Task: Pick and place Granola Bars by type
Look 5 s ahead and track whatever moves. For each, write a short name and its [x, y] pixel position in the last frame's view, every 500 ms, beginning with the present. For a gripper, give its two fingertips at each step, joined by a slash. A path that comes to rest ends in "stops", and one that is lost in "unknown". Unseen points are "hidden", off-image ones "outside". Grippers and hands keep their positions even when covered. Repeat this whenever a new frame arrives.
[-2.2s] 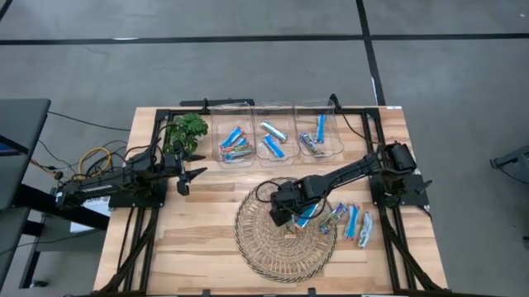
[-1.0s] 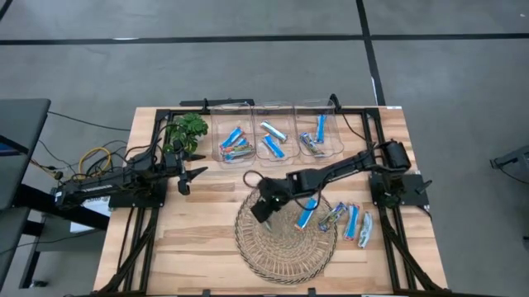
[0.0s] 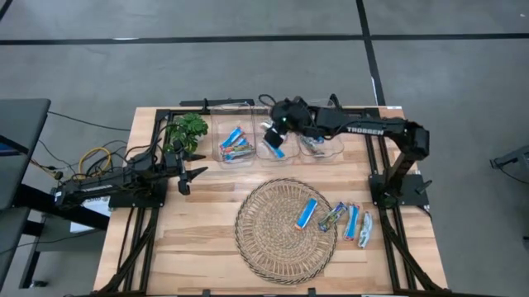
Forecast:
robot's right gripper: [273, 120]/[275, 117] [272, 124]/[275, 118] [270, 142]/[275, 130] [269, 160]/[274, 148] [284, 185]/[294, 176] [303, 202]/[316, 198] [302, 214]/[316, 212] [302, 217]/[315, 215] [304, 229]/[301, 214] [313, 219]/[302, 210] [311, 212]/[302, 204]

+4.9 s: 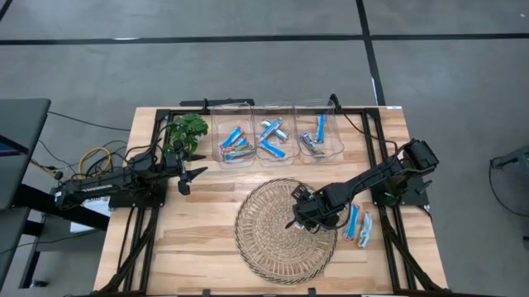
bright blue granola bar: [307, 214] [298, 214] [291, 197] [284, 154] [278, 111] [272, 119] [270, 123] [271, 135] stops
robot's right gripper: [311, 213]/[301, 204] [309, 212]/[306, 209] [275, 212]/[274, 209] [259, 184]/[259, 181] [275, 116]/[277, 114] [274, 118]/[276, 117] [272, 128]/[274, 126] [267, 136]/[274, 129] [291, 173]/[289, 161] [328, 205]/[320, 191] [337, 221]/[328, 208]

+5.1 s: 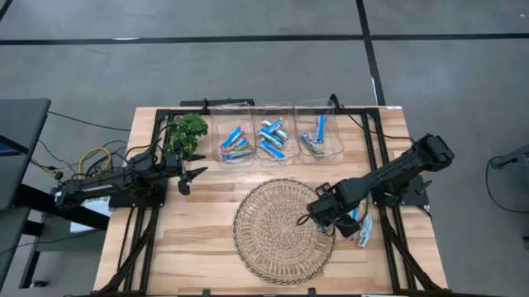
blue and green granola bar: [331, 219] hidden hidden hidden [310, 212] [285, 197] [277, 171] hidden hidden hidden [309, 126]
robot's right gripper: [336, 221]/[327, 209] [340, 224]/[331, 213] [337, 222]/[330, 212] [329, 220]/[327, 216] [311, 218]/[310, 214] [278, 204]/[278, 200] [273, 159]/[275, 156] [304, 120]/[307, 118] [309, 130]/[312, 128] [309, 132]/[319, 128] [287, 139]/[296, 134]

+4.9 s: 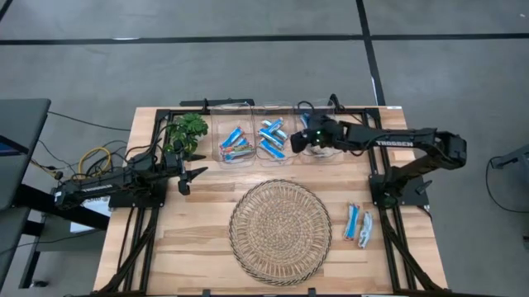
blue and red granola bar: [352, 222] [352, 222] [352, 222] [352, 222] [352, 222] [352, 222] [345, 225] [308, 229] [291, 204] [274, 178] [256, 156]
robot's right gripper: [292, 136]/[303, 131] [290, 182]/[291, 174] [336, 238]/[342, 229] [343, 220]/[358, 215] [346, 224]/[361, 221] [346, 223]/[357, 222] [340, 226]/[343, 225] [306, 233]/[307, 232] [291, 221]/[289, 219] [276, 187]/[276, 184] [236, 140]/[237, 138]

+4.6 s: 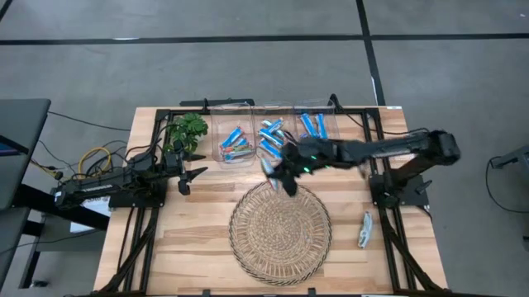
blue and red granola bar: [270, 173] [252, 152] [235, 130] [238, 135] stops
robot's right gripper: [268, 176]/[268, 174] [232, 134]/[233, 132] [234, 133]/[235, 131] [234, 133]/[241, 124] [231, 159]/[232, 151] [265, 212]/[258, 204] [313, 254]/[311, 239] [330, 254]/[337, 241] [357, 243]/[368, 234] [361, 234]/[374, 227] [356, 235]/[366, 230]

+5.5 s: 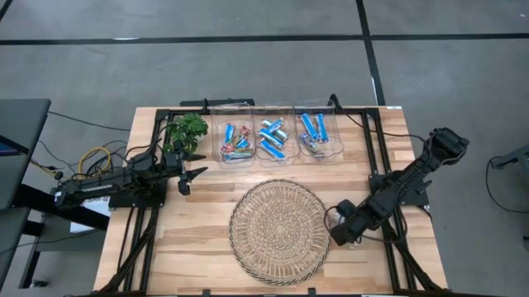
pale blue and silver granola bar: [346, 229] [319, 223] [301, 216] [294, 199] [282, 156] [274, 125] [275, 132] stops
robot's right gripper: [345, 234]/[347, 233] [311, 231]/[312, 229] [297, 223]/[297, 221] [290, 208]/[290, 206] [277, 159]/[279, 157] [268, 130]/[270, 129] [268, 131]/[274, 127] [267, 127]/[276, 121] [290, 152]/[294, 142] [317, 186]/[315, 174] [329, 194]/[326, 180]

